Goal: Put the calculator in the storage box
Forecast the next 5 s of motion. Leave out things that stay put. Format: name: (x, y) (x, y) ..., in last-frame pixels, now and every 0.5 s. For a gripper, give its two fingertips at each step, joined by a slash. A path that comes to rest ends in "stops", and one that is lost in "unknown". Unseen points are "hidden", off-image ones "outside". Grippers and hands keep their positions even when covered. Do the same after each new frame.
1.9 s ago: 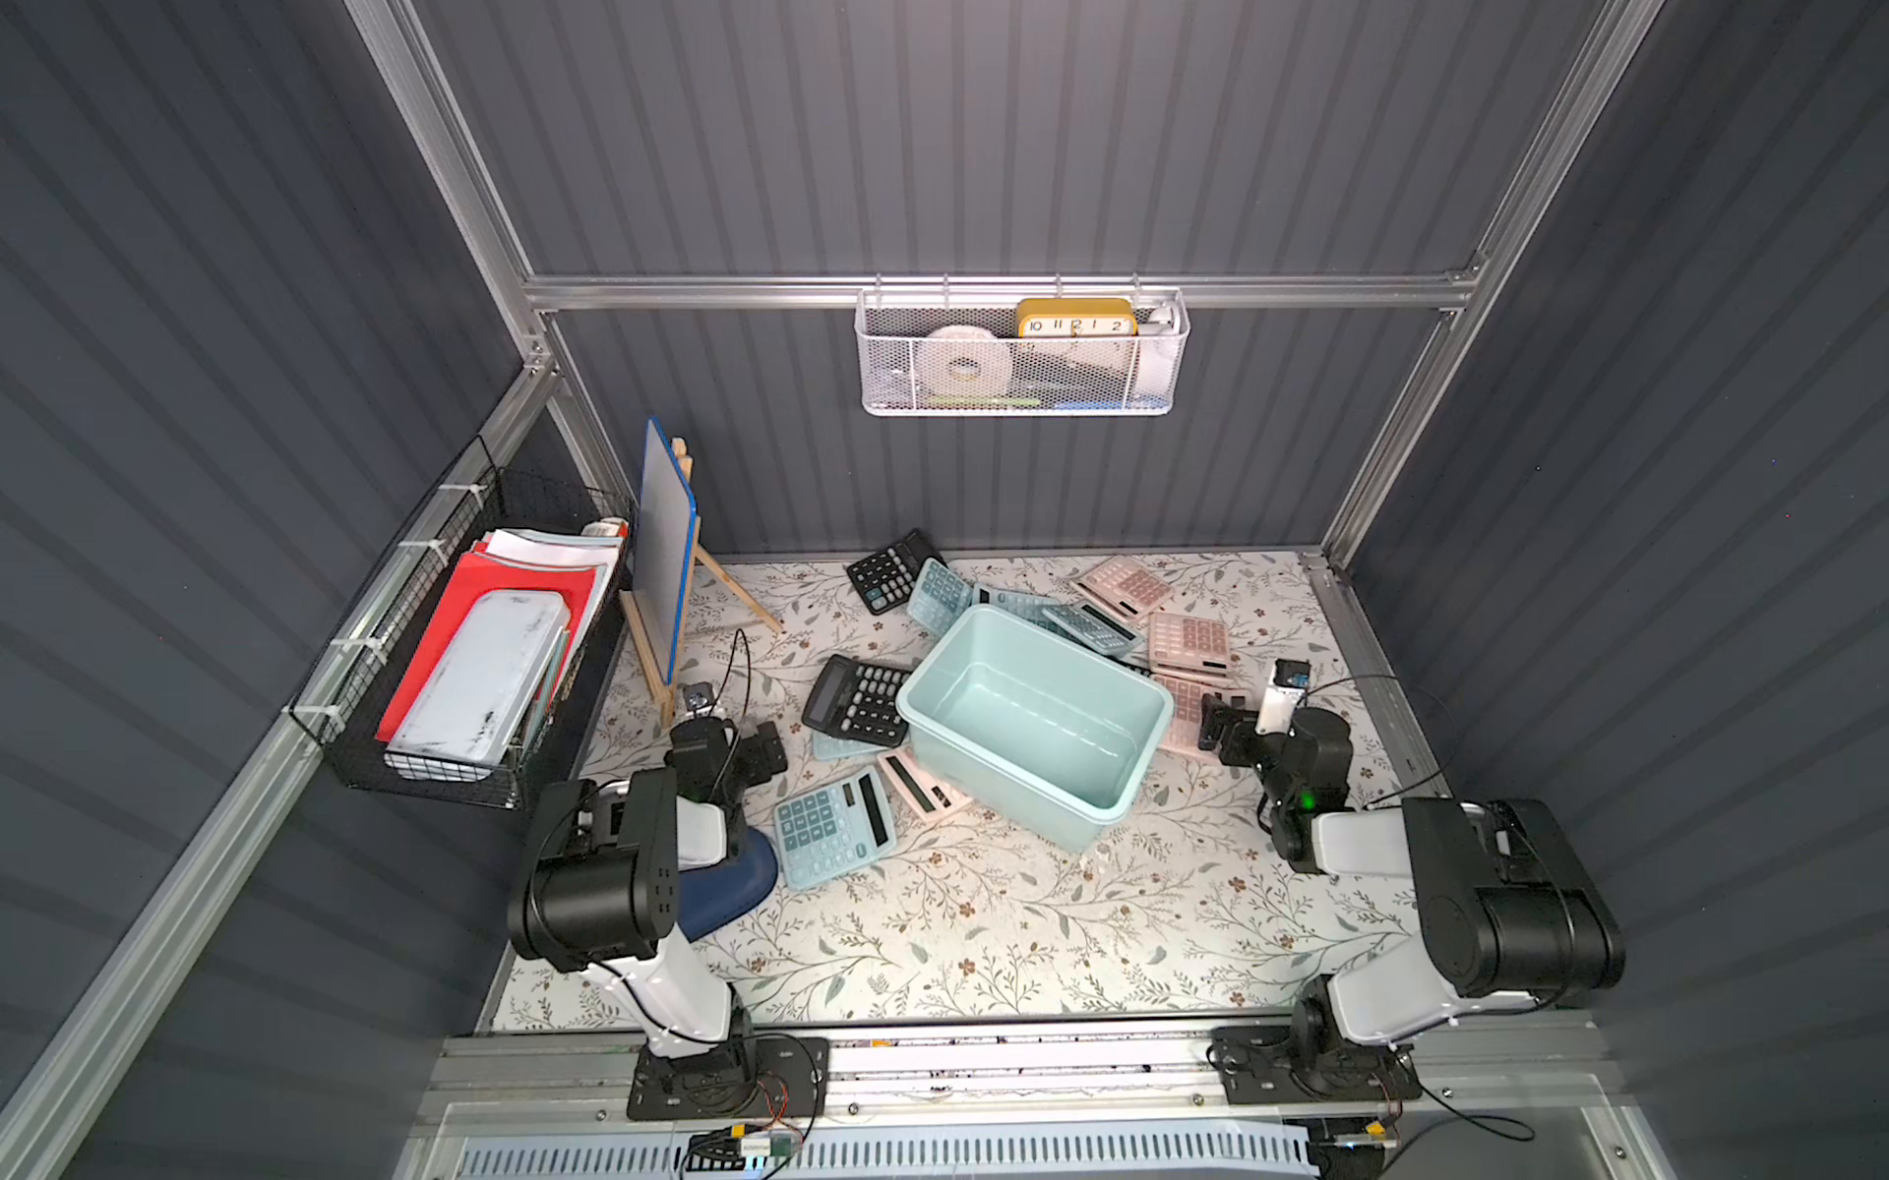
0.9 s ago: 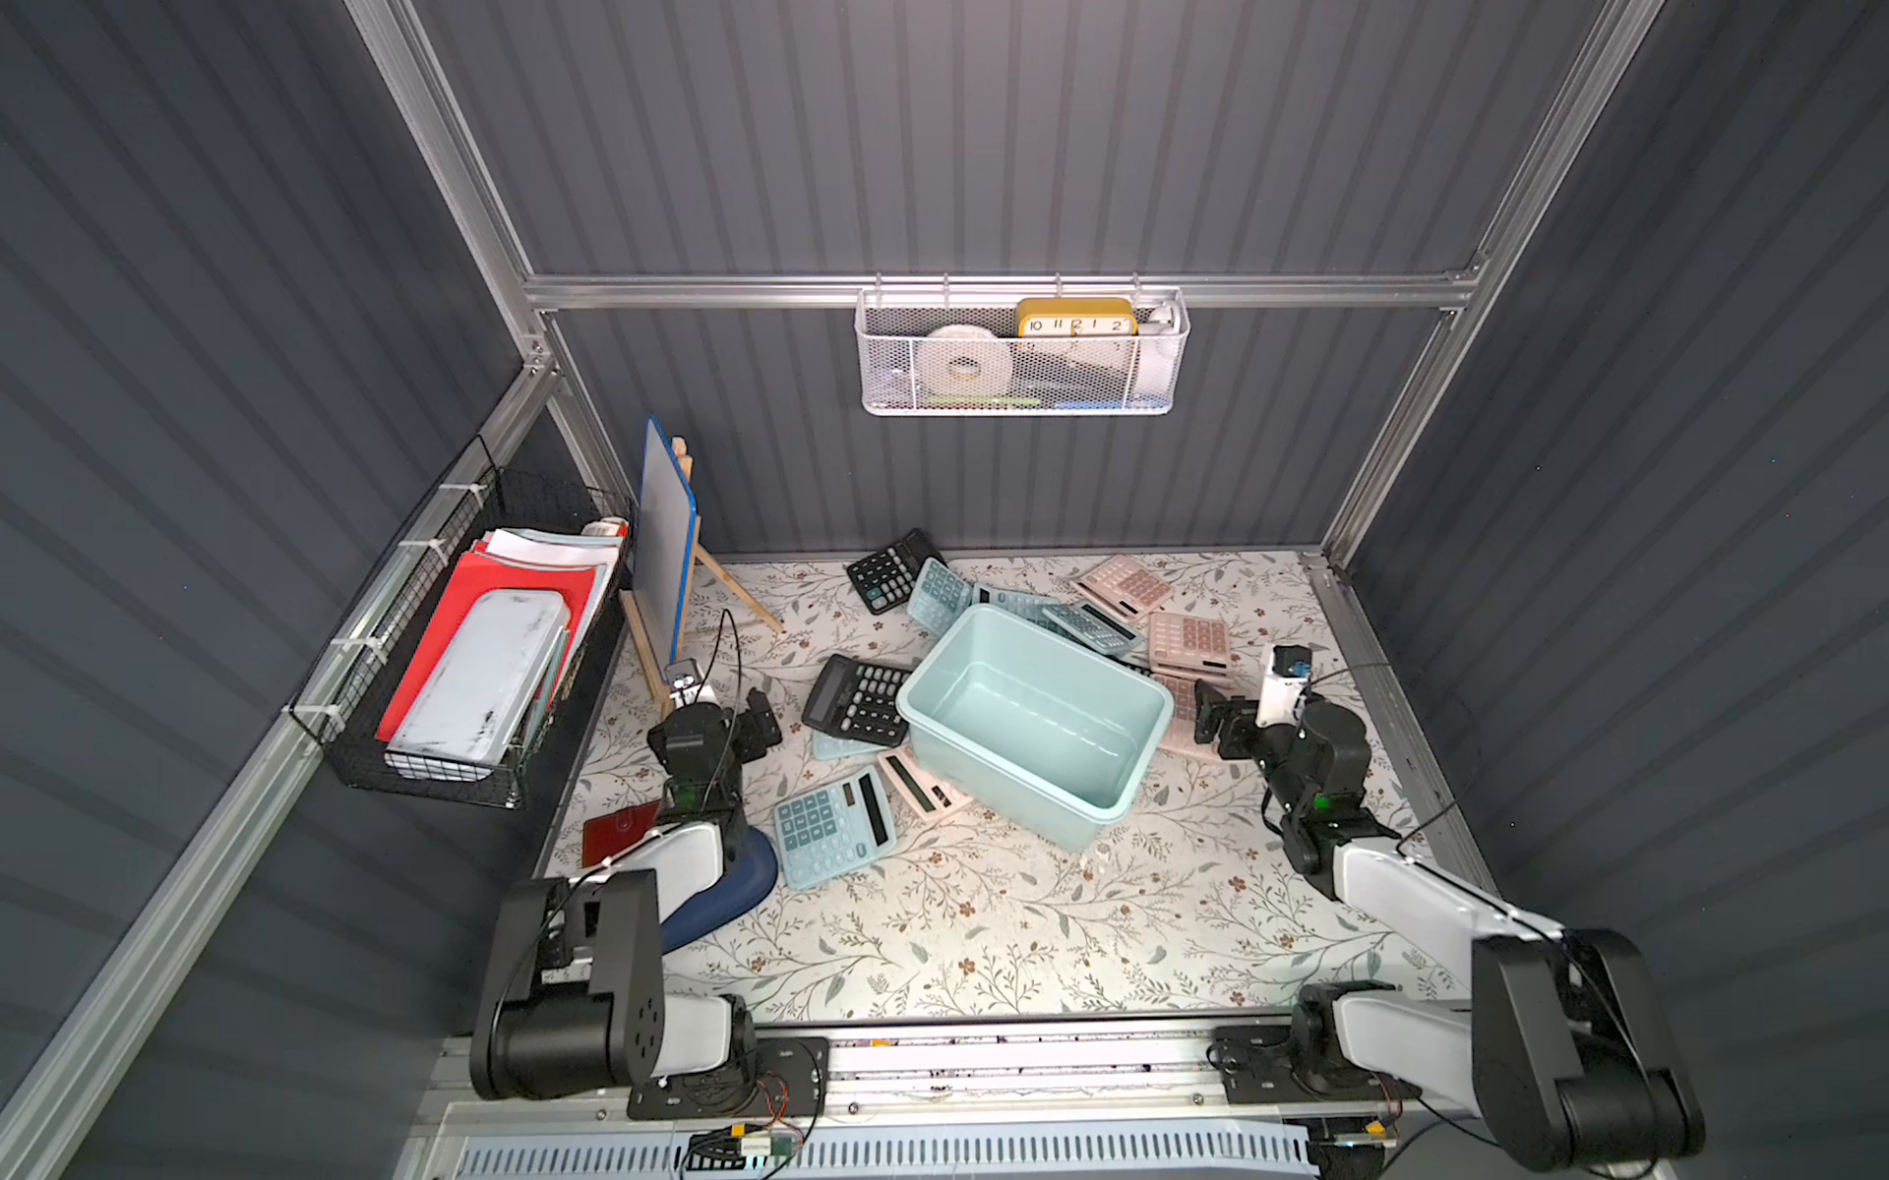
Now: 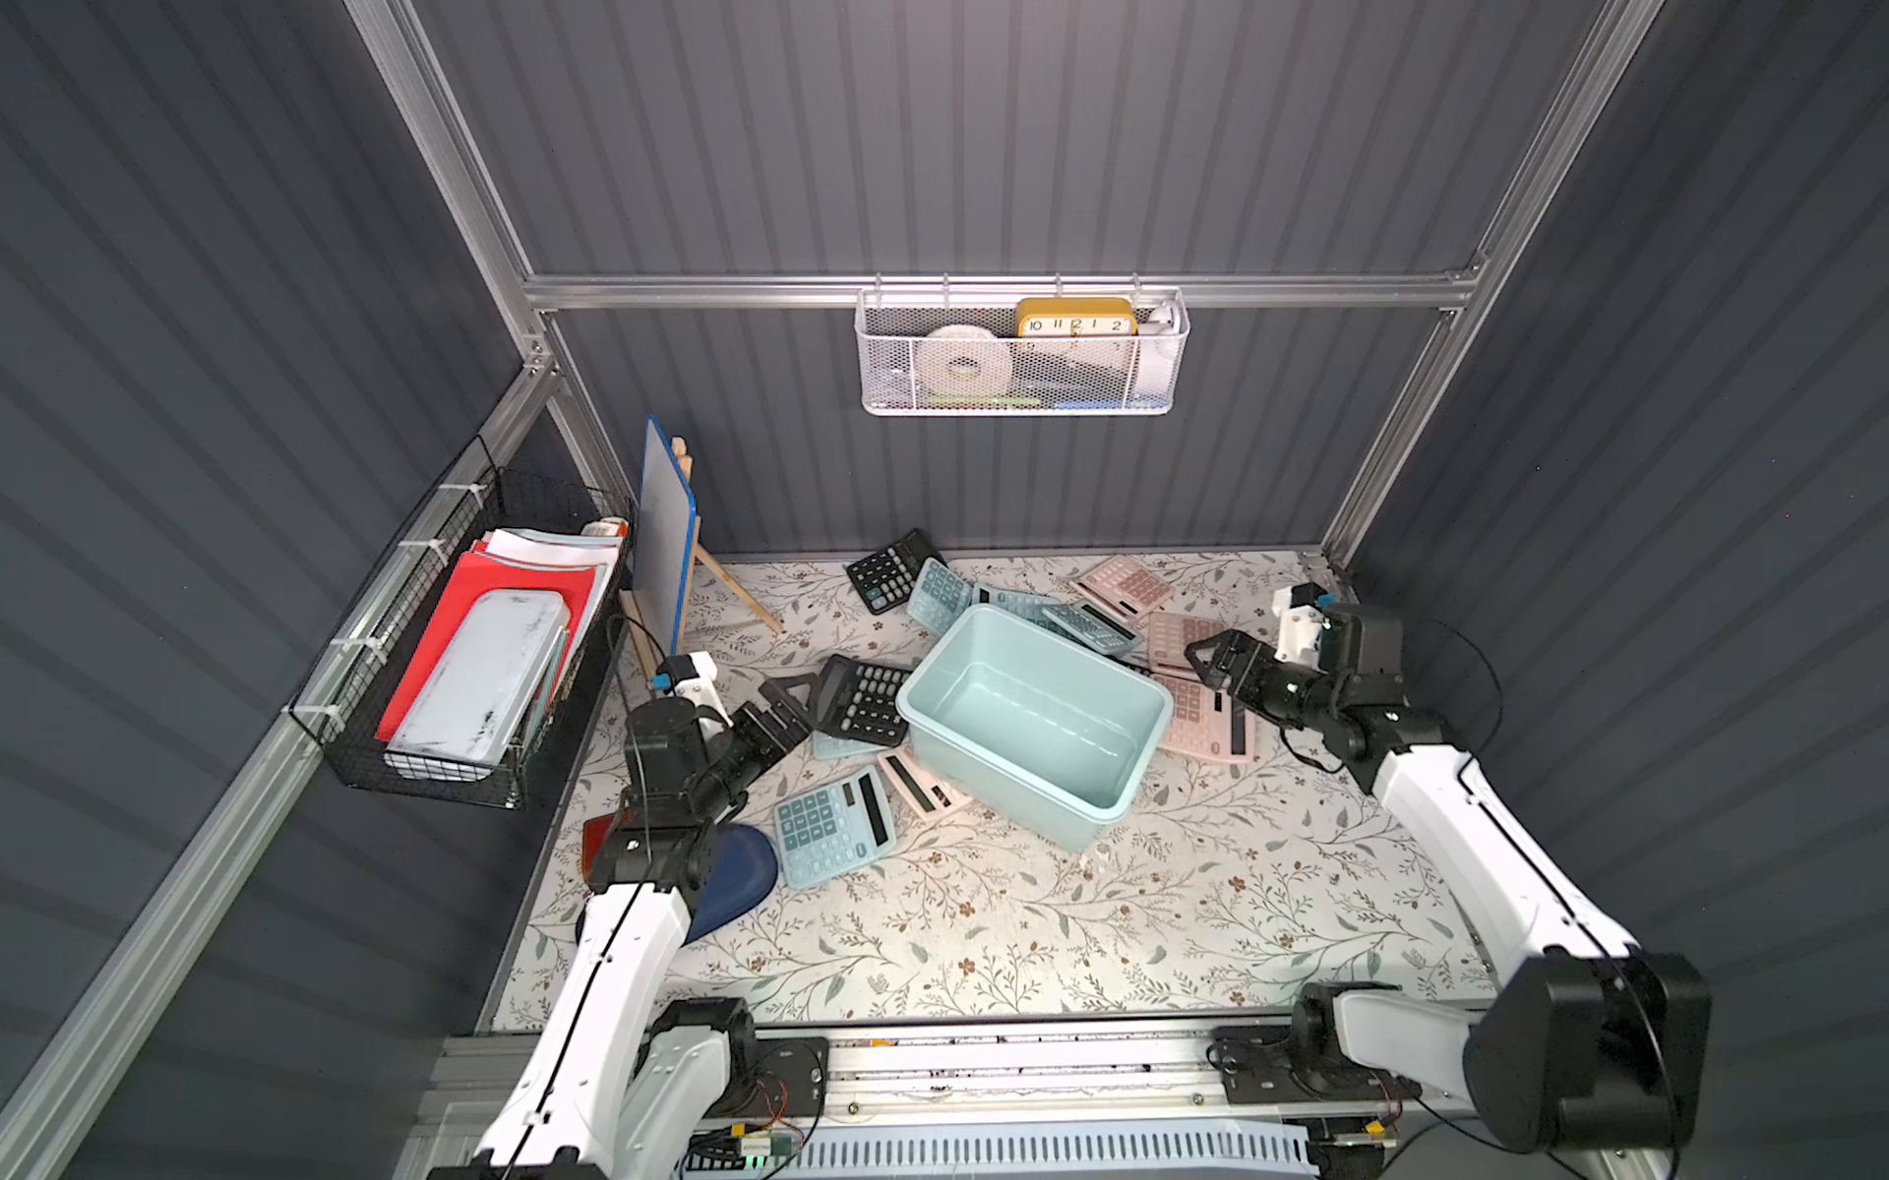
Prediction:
mint green storage box: (1036, 723) (1036, 723) (1032, 706) (1028, 694) (1030, 703) (1057, 745) (1083, 780) (1083, 783) (1064, 774) (1065, 763) (1074, 761)
left gripper: (776, 681)/(809, 729) (835, 737)/(853, 773) (902, 714)/(919, 745) (936, 699)/(952, 730) (919, 704)/(934, 736) (903, 724)/(919, 756) (896, 749)/(909, 782) (893, 762)/(903, 799) (877, 774)/(890, 812) (861, 777)/(875, 817) (835, 790)/(849, 828)
right gripper: (1190, 646)/(1204, 681) (1116, 611)/(1110, 640) (1088, 642)/(1099, 662) (1079, 667)/(1099, 680) (1099, 691)/(1119, 703) (1133, 737)/(1153, 749) (1162, 781)/(1183, 793) (1161, 800)/(1181, 812) (1139, 796)/(1159, 806) (1132, 784)/(1152, 793) (1108, 745)/(1132, 771)

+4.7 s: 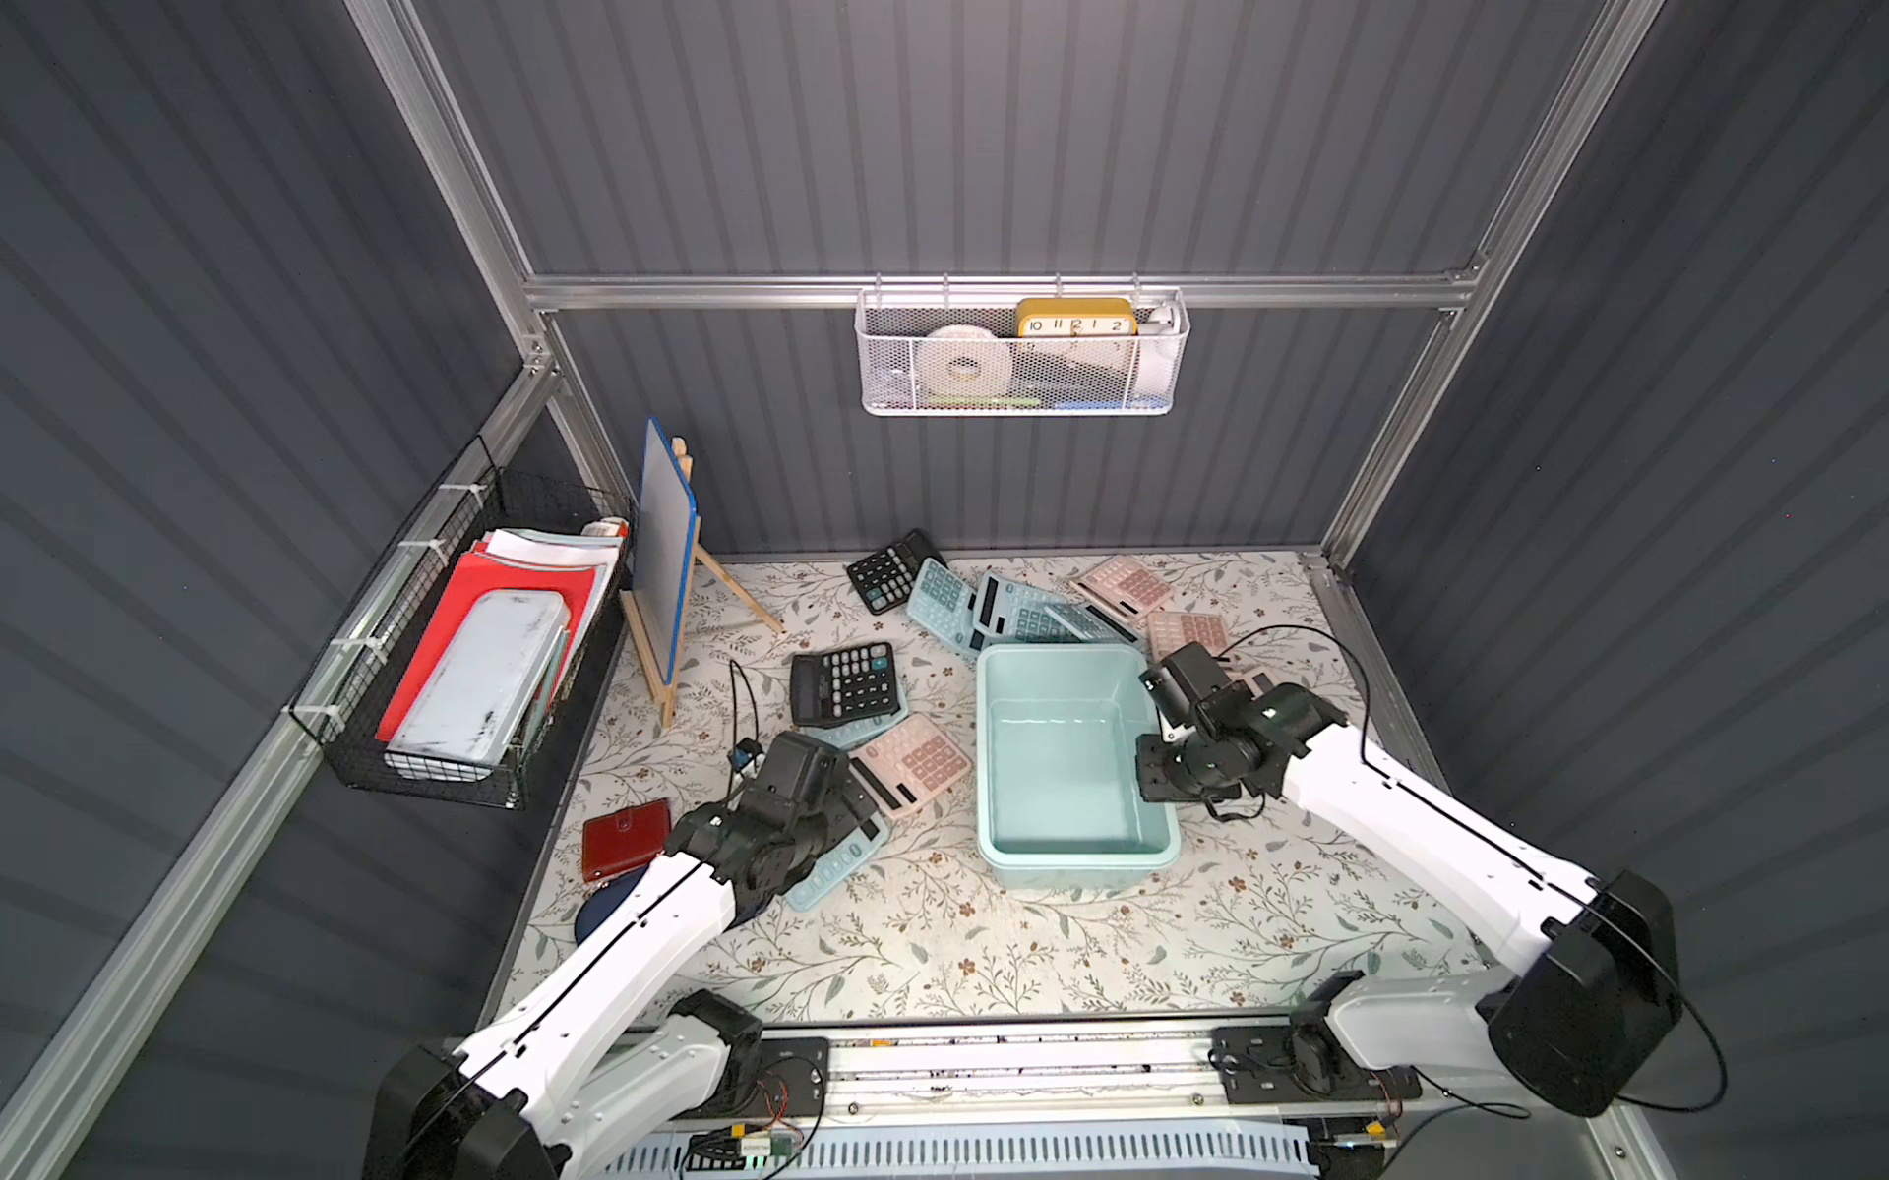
light blue calculator: (826, 841) (826, 841) (826, 841) (826, 841) (821, 838) (821, 838) (821, 838) (823, 825) (863, 785) (988, 715) (1075, 688)
dark blue pencil case: (679, 897) (679, 897) (676, 897) (655, 900) (641, 917) stops
left gripper: (856, 776)/(871, 817) (821, 799)/(835, 835) (812, 811)/(823, 847) (788, 808)/(794, 847) (767, 791)/(750, 850) (778, 797)/(761, 854) (785, 782)/(764, 850) (789, 778)/(762, 850) (785, 786)/(768, 848) (813, 778)/(788, 842) (838, 769)/(810, 832)
right gripper: (1136, 782)/(1157, 791) (1089, 720)/(1116, 758) (941, 764)/(968, 791) (897, 788)/(924, 817) (871, 794)/(888, 826) (857, 800)/(873, 830) (847, 805)/(862, 838) (848, 793)/(862, 822) (899, 762)/(904, 789) (1027, 708)/(1027, 735) (1108, 688)/(1107, 713)

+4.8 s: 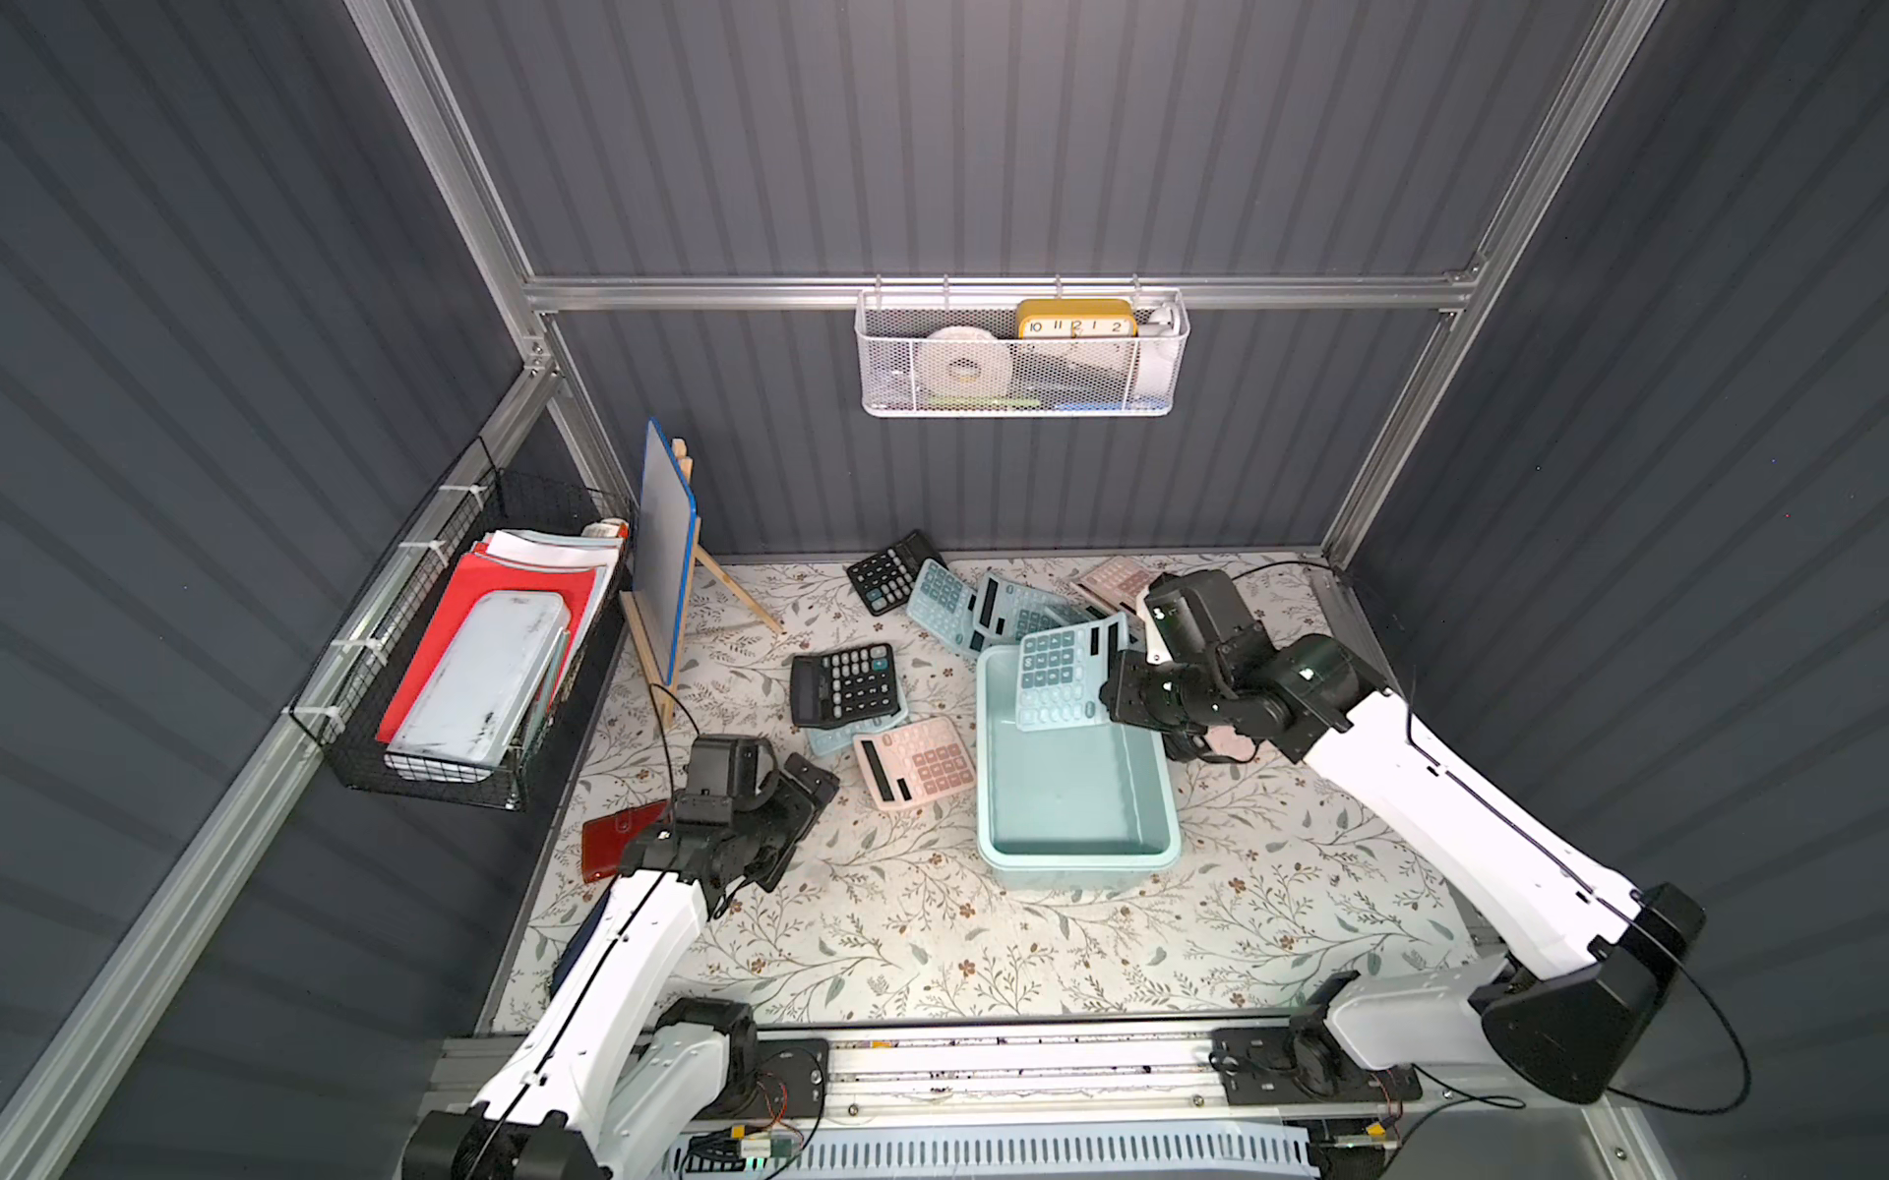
light blue calculator: (1071, 673) (1082, 719) (1062, 734) (1043, 740) (1035, 739) (1027, 738) (1027, 739) (1040, 749) (1033, 764) stops
left gripper: (832, 773)/(803, 838) (851, 762)/(824, 820) (855, 760)/(830, 814) (855, 758)/(832, 810) (851, 756)/(829, 808) (847, 754)/(826, 805) (847, 750)/(827, 801) (854, 744)/(838, 796) (858, 745)/(852, 792) (862, 730)/(863, 773) (876, 723)/(867, 768)
right gripper: (1113, 676)/(1110, 702) (1097, 712)/(1102, 736) (1073, 722)/(1080, 745) (1051, 726)/(1060, 749) (1041, 726)/(1050, 749) (1031, 726)/(1040, 749) (1027, 729)/(1037, 752) (1039, 738)/(1053, 763) (1046, 739)/(1068, 767) (1049, 710)/(1065, 749) (1090, 722)/(1112, 768)

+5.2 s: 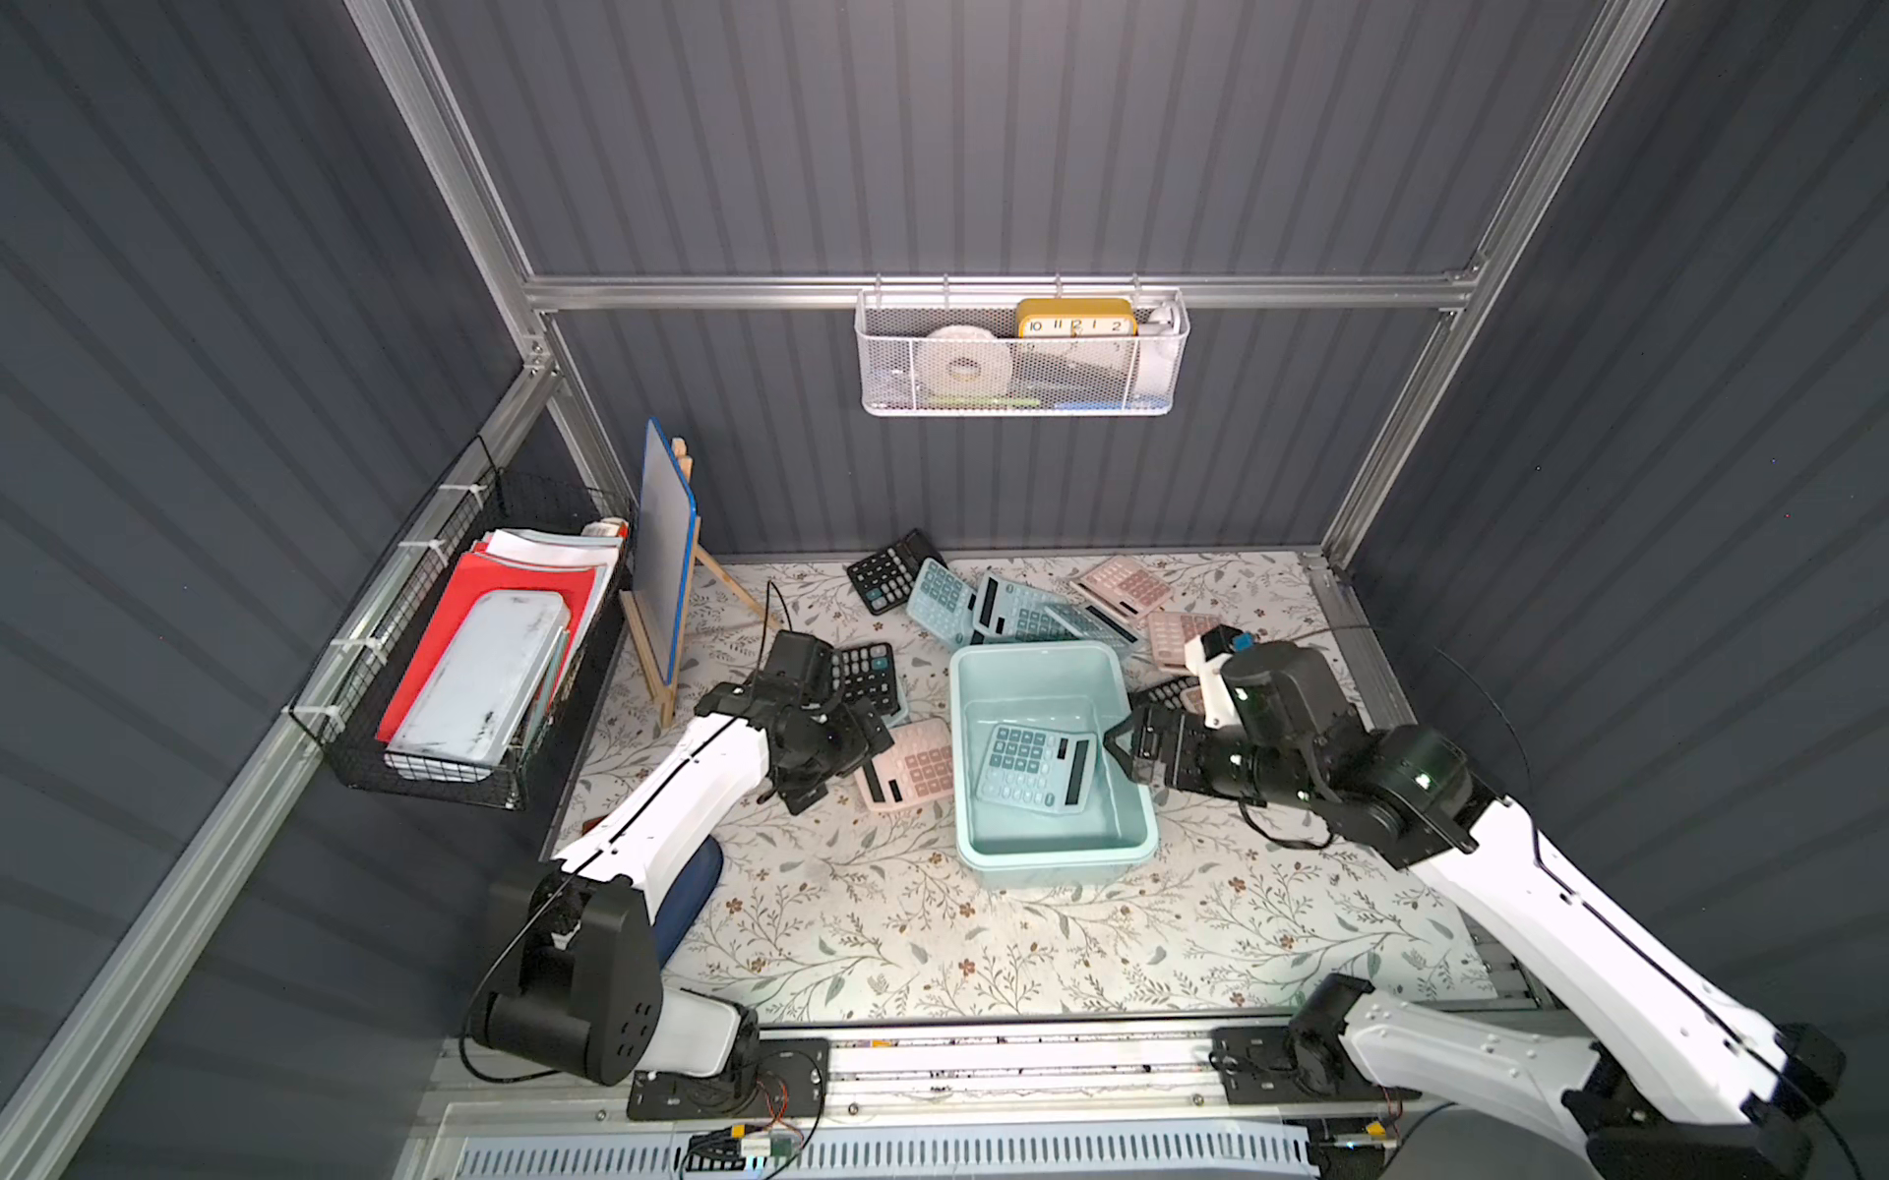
pink calculator: (906, 767) (905, 767) (904, 767) (903, 767) (903, 767) (903, 767) (903, 765) (901, 762) (883, 765) (869, 760) (865, 749)
left gripper: (883, 723)/(868, 770) (872, 734)/(862, 784) (861, 744)/(856, 797) (850, 755)/(850, 811) (827, 746)/(824, 797) (826, 746)/(811, 801) (853, 759)/(834, 817) (859, 757)/(851, 799) (841, 754)/(844, 784) (827, 749)/(833, 776) (824, 739)/(830, 765)
right gripper: (1110, 735)/(1136, 782) (1119, 751)/(1147, 798) (1128, 768)/(1158, 815) (1136, 785)/(1169, 832) (1126, 758)/(1158, 807) (1117, 726)/(1147, 773) (1112, 704)/(1139, 747) (1090, 718)/(1108, 758) (1049, 761)/(1066, 795) (1032, 784)/(1053, 816) (1036, 789)/(1056, 820)

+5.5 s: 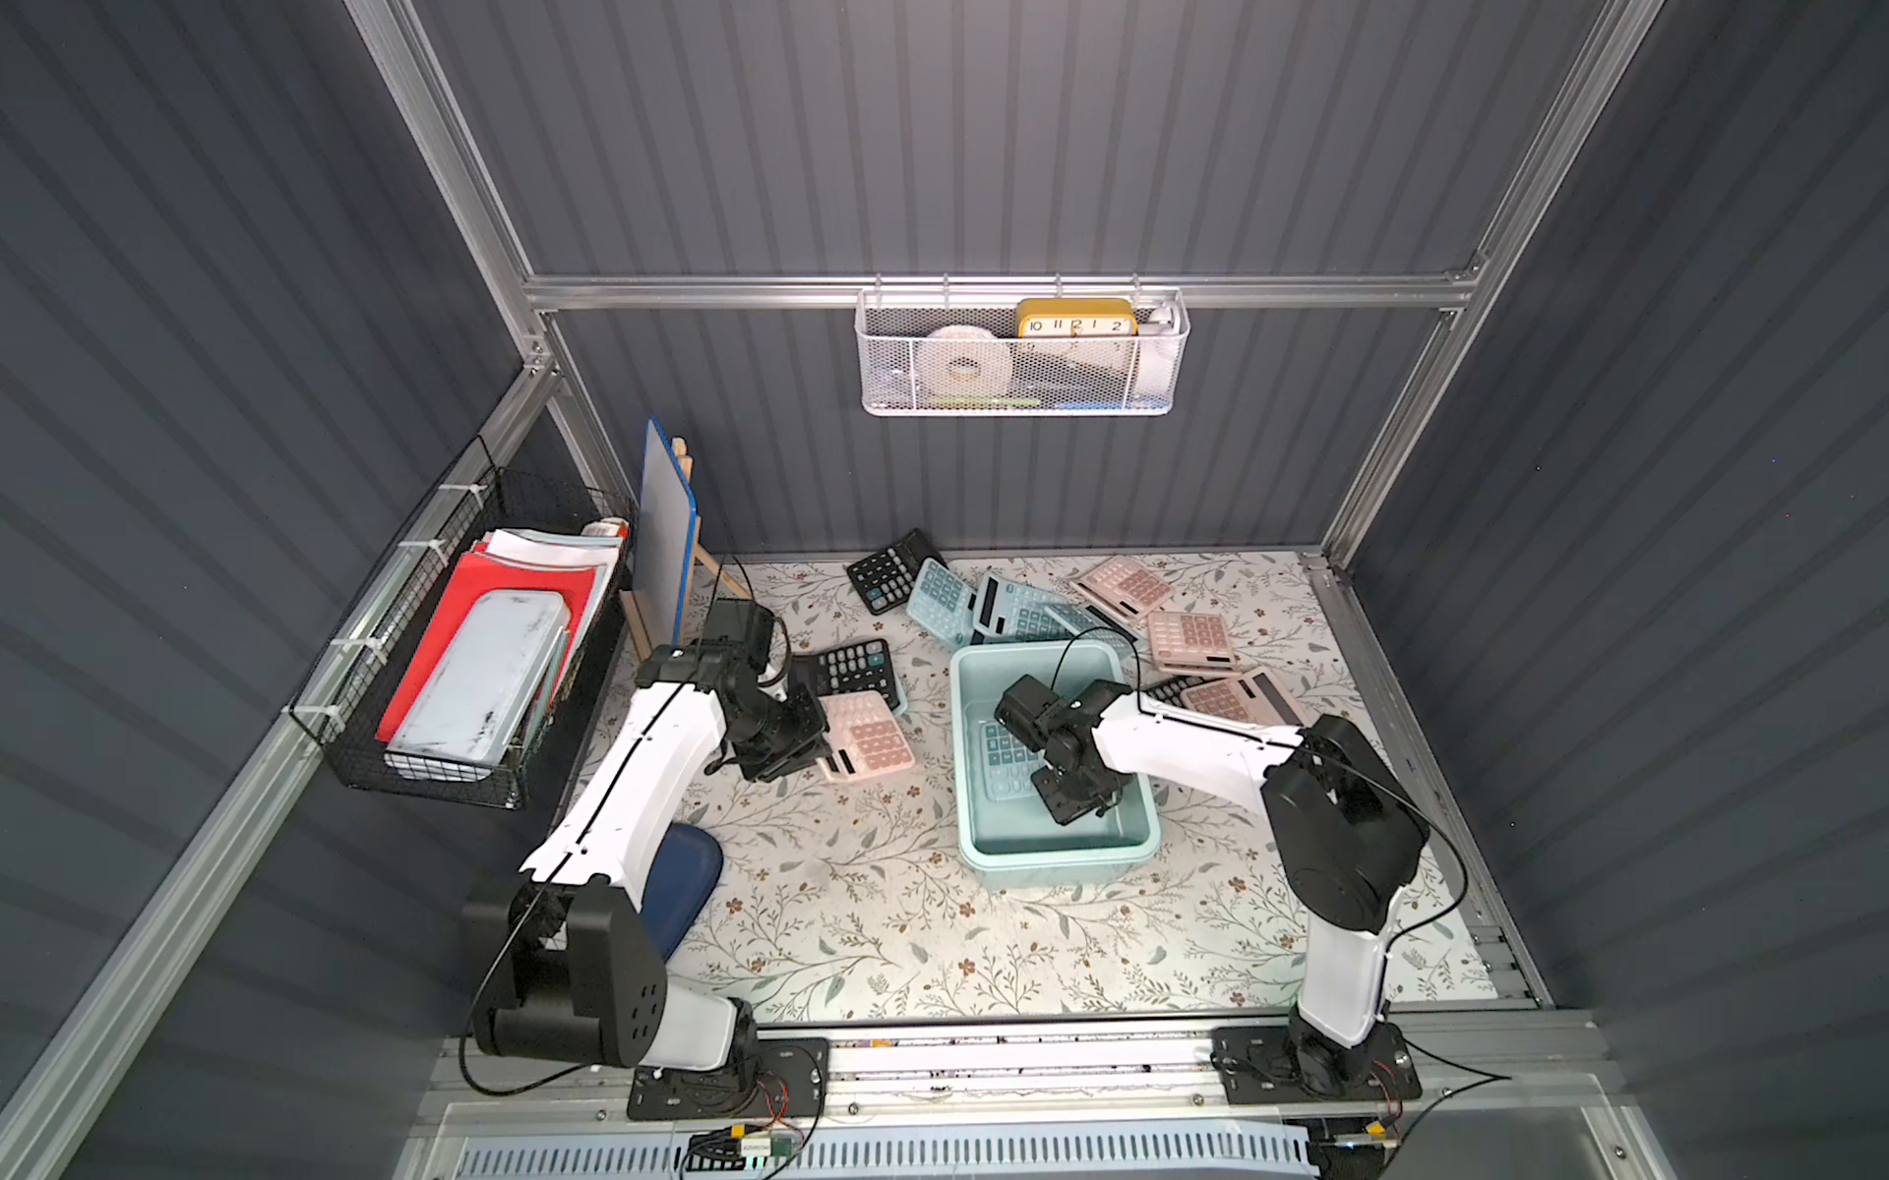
pink calculator: (862, 737) (848, 661) (866, 572) (912, 540) (933, 550) (945, 560) (948, 572) (950, 586) (961, 614) (977, 623) (959, 611)
left gripper: (821, 729)/(826, 755) (810, 663)/(818, 689) (831, 590)/(838, 615) (880, 568)/(883, 591) (895, 575)/(897, 597) (905, 579)/(911, 604) (903, 572)/(917, 616) (916, 572)/(911, 641) (881, 551)/(875, 622) (880, 561)/(873, 624) (909, 566)/(900, 634)
right gripper: (1039, 794)/(1060, 823) (1048, 736)/(1071, 782) (1019, 648)/(1060, 694) (997, 579)/(1026, 634) (995, 583)/(1012, 634) (1001, 575)/(1027, 631) (990, 566)/(1010, 619) (980, 580)/(999, 615) (989, 601)/(1010, 628) (1009, 609)/(1032, 636) (995, 599)/(1015, 628)

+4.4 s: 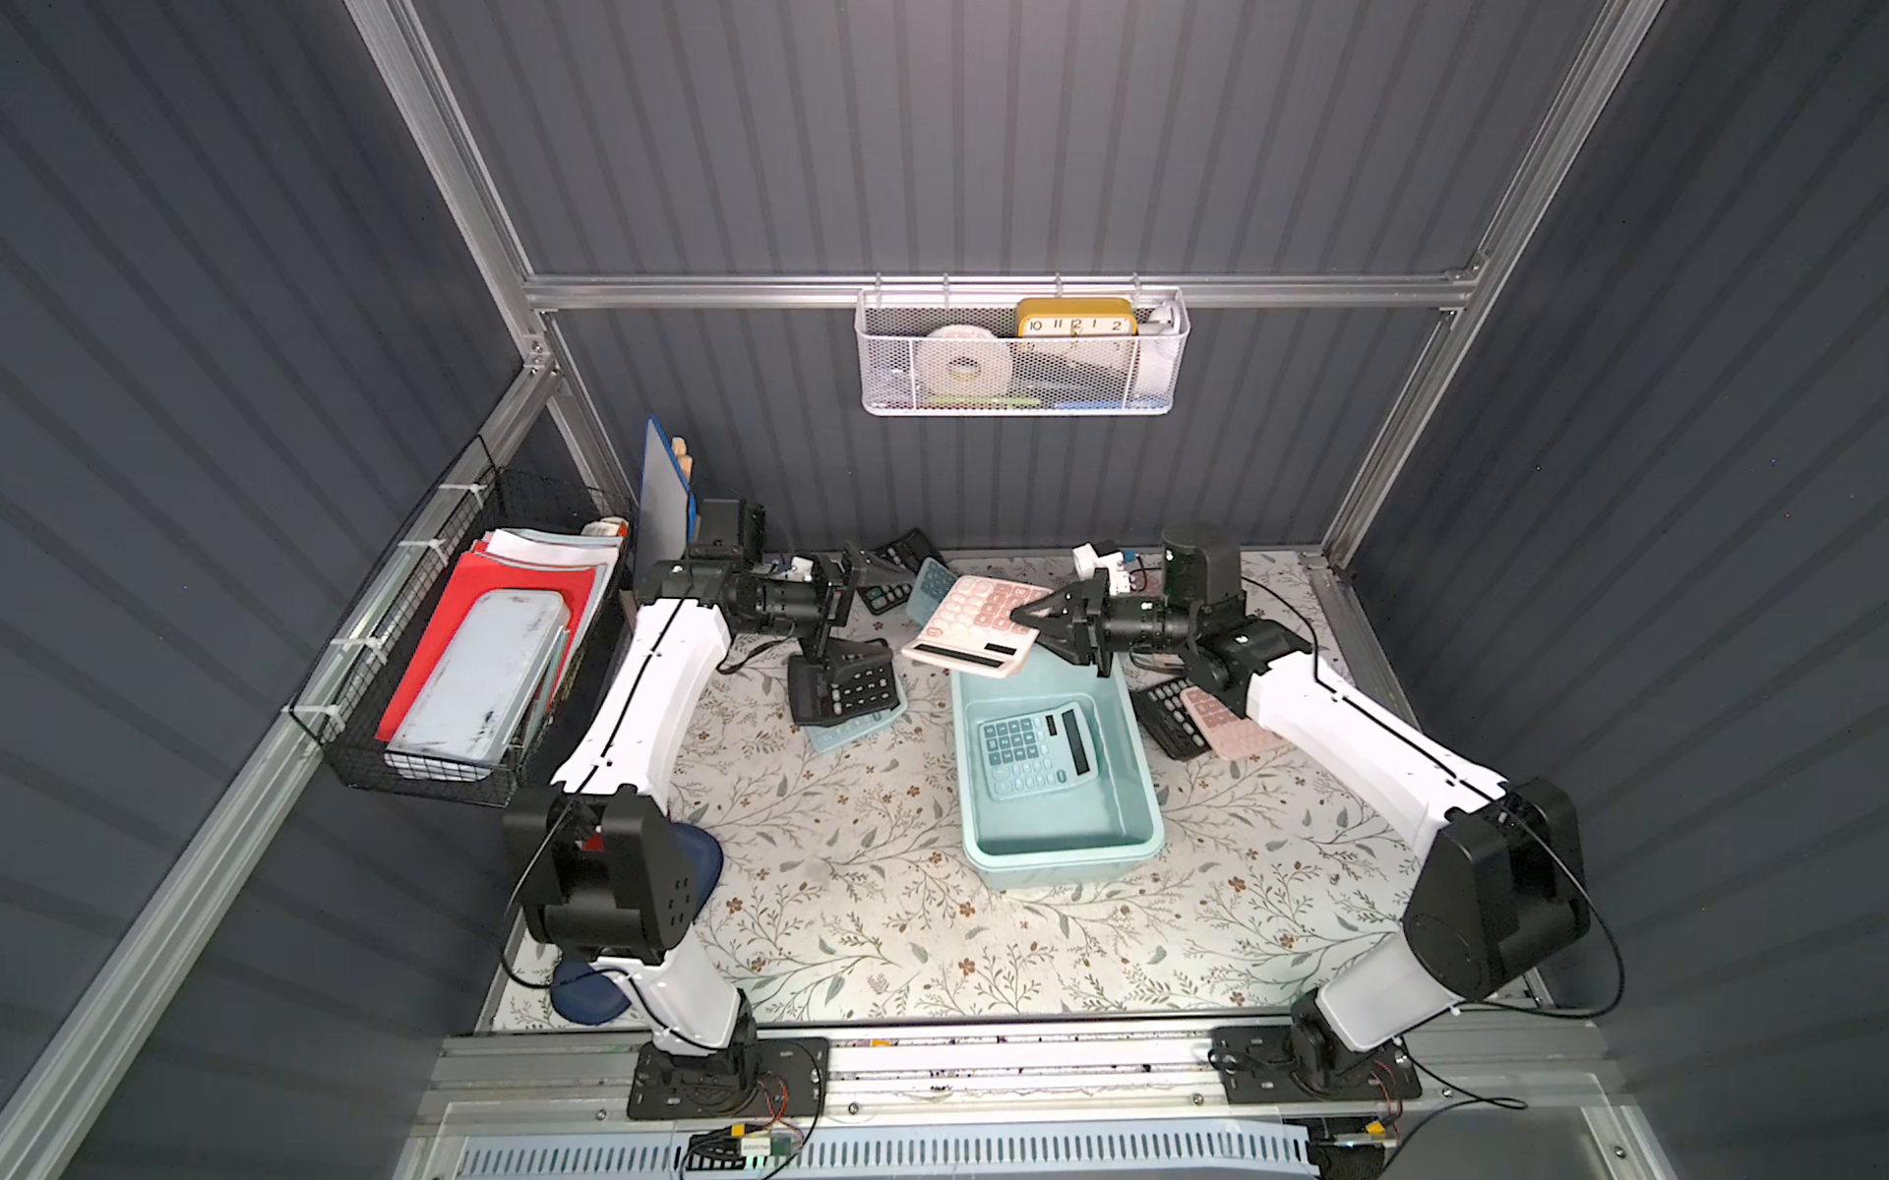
pink calculator: (980, 625) (963, 613) (950, 613) (945, 614) (941, 608) (921, 589) (907, 573) stops
left gripper: (874, 560)/(868, 622) (903, 565)/(895, 632) (928, 583)/(907, 632) (935, 592)/(911, 624) (924, 589)/(904, 617) (893, 572)/(880, 602) (872, 559)/(864, 590) stops
right gripper: (1012, 611)/(1036, 637) (998, 601)/(1019, 630) (983, 599)/(1004, 628) (978, 599)/(1001, 628) (1003, 583)/(1016, 636) (1026, 563)/(1038, 639) (1021, 558)/(1039, 643) (989, 576)/(1012, 660) (972, 582)/(987, 660) (950, 574)/(961, 638) (928, 581)/(942, 627)

